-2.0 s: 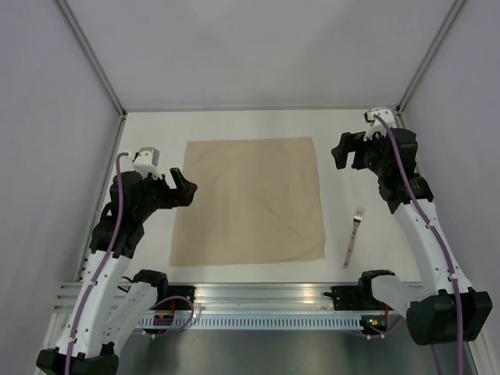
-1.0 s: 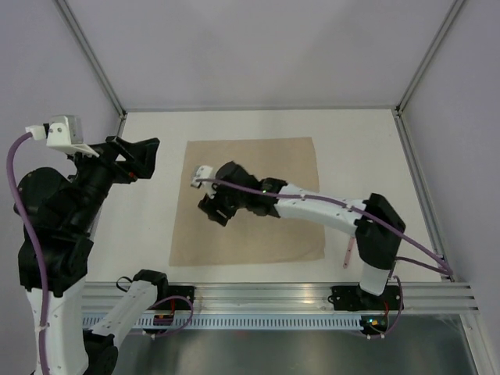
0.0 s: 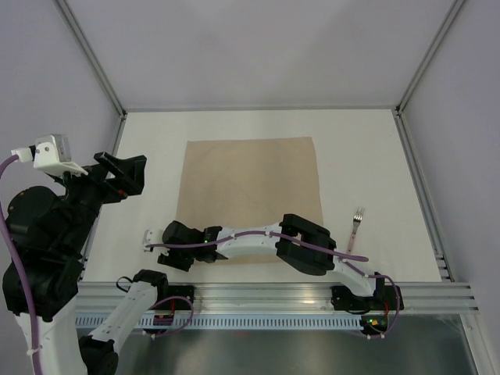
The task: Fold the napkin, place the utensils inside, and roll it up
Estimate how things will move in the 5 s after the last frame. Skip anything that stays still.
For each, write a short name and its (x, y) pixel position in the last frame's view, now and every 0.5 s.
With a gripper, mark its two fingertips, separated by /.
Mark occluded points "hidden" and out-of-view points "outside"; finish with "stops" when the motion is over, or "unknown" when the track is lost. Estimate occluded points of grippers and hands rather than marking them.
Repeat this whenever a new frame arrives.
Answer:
beige cloth napkin: (249, 202) (249, 202) (249, 202) (245, 204) (252, 195) (257, 190) (261, 187) (264, 185) (268, 181) stops
robot's left gripper: (111, 161)/(143, 154) (115, 163)/(147, 157) (115, 163)/(146, 156) (115, 163)/(146, 156) (118, 161)/(149, 154) (131, 155)/(161, 149) (141, 152)/(170, 147) (146, 153)/(174, 148) (148, 153)/(176, 148) (151, 152)/(179, 148) (154, 152)/(182, 148)
robot's right gripper: (175, 264)/(177, 253) (173, 259)/(174, 256) (174, 257)/(174, 257) (165, 250)/(165, 250) (178, 201)/(178, 201) (220, 159)/(220, 159) (245, 145)/(245, 145) (262, 140)/(262, 140) (275, 130)/(275, 130) (287, 132)/(287, 132) (293, 133)/(293, 133)

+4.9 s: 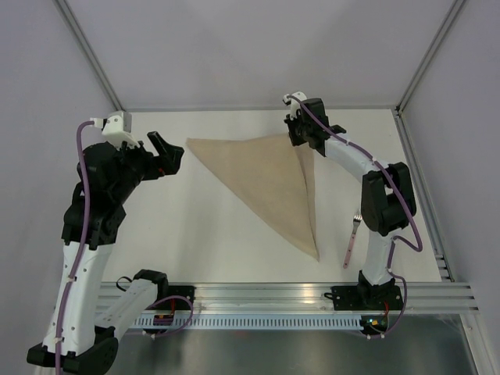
robot's left gripper: (154, 152)/(181, 148) (156, 152)/(183, 148) (159, 152)/(186, 148) (160, 152)/(186, 148) (161, 154)/(187, 149) (163, 156)/(189, 152) (172, 165)/(196, 159) (194, 178)/(213, 169) (200, 186)/(216, 176) stops
robot's right gripper: (292, 135)/(292, 135) (295, 133)/(295, 133) (299, 131)/(299, 131) (301, 132)/(301, 132) (304, 136)/(304, 136) (306, 139)/(306, 139) (312, 136)/(325, 133) (338, 157)/(351, 155) (348, 205)/(360, 201) (347, 228)/(358, 223) (347, 240)/(357, 236)

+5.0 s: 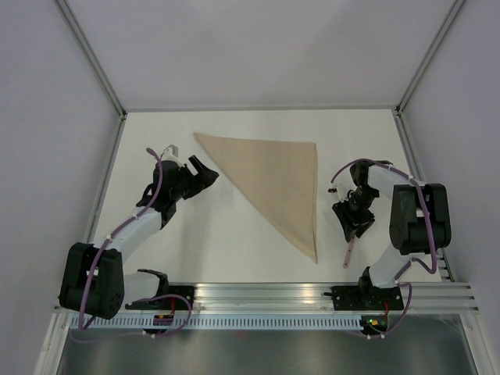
fork with pink handle: (353, 237) (351, 237) (349, 238) (351, 238) (351, 226) (345, 197) (341, 188) (327, 165) (295, 168) (257, 181) (247, 187)
robot's left gripper: (200, 184)/(217, 174) (200, 183)/(217, 174) (200, 183)/(216, 173) (200, 180)/(217, 171) (201, 180)/(217, 170) (200, 179)/(216, 169) (196, 179)/(214, 169) (187, 167)/(205, 158) (175, 165)/(196, 157) (171, 170)/(192, 162) (171, 171)/(192, 162)
robot's right gripper: (347, 240)/(357, 237) (348, 243)/(356, 241) (346, 236)/(353, 234) (348, 235)/(353, 234) (347, 224)/(349, 223) (341, 194)/(348, 191) (342, 198)/(347, 196) (338, 175)/(338, 175) (264, 175)/(264, 175) (251, 183)/(251, 183) (248, 188)/(248, 188)

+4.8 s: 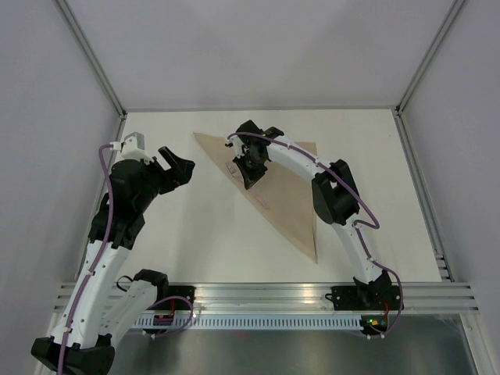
beige cloth napkin: (273, 182) (273, 182) (273, 182) (273, 182) (273, 182) (273, 182) (273, 182) (273, 182) (277, 185) (281, 189) (279, 186)
fork with pink handle: (247, 186) (247, 189) (247, 190) (247, 190) (247, 190) (247, 190) (247, 190) (247, 190) (250, 194) (255, 201) (256, 203)
robot's left gripper: (171, 171)/(192, 162) (171, 171)/(192, 162) (170, 169)/(193, 162) (221, 172)/(243, 178) (267, 224)/(281, 248) (297, 241)/(306, 265) (309, 247)/(315, 267) (314, 252)/(317, 265) (319, 259)/(319, 259) (330, 267)/(330, 267) (299, 210)/(299, 210)
robot's right gripper: (248, 186)/(248, 186) (248, 190)/(248, 190) (243, 191)/(251, 186) (298, 136)/(309, 133) (344, 159)/(355, 159) (346, 157)/(358, 157) stops

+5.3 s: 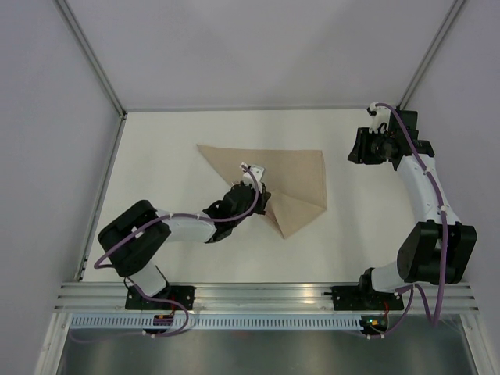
robot's left gripper: (270, 193)/(270, 193) (251, 185)/(251, 185) (244, 182)/(244, 182) (237, 181)/(243, 181) (209, 162)/(222, 158) (197, 155)/(207, 148) (204, 153)/(207, 150) (206, 155)/(206, 155) (243, 164)/(243, 164) (269, 206)/(269, 206) (271, 214)/(275, 218)
robot's right gripper: (349, 157)/(358, 157) (349, 157)/(358, 157) (349, 157)/(358, 157) (349, 157)/(358, 157) (348, 157)/(357, 157) (348, 158)/(357, 157) (347, 158)/(355, 158) (344, 159)/(352, 159) (341, 160)/(349, 159) (341, 161)/(349, 160) (338, 162)/(346, 162)

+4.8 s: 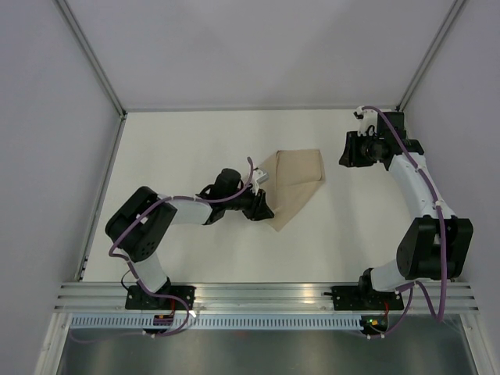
robot's left gripper: (271, 212)/(274, 215) (273, 219)/(278, 225) (274, 196)/(284, 207) (248, 152)/(248, 152) (245, 175)/(245, 175) (243, 193)/(243, 193) (236, 203)/(239, 203) (225, 164)/(241, 166) (212, 171)/(230, 173) (205, 177)/(222, 178) (205, 177)/(223, 179)
robot's right gripper: (340, 161)/(348, 161) (336, 164)/(344, 163) (326, 172)/(334, 170) (313, 195)/(319, 193) (310, 202)/(316, 200) (305, 186)/(311, 185) (302, 179)/(309, 177) (326, 167)/(335, 162) (296, 206)/(301, 190) (284, 222)/(285, 204) (279, 224)/(279, 208)

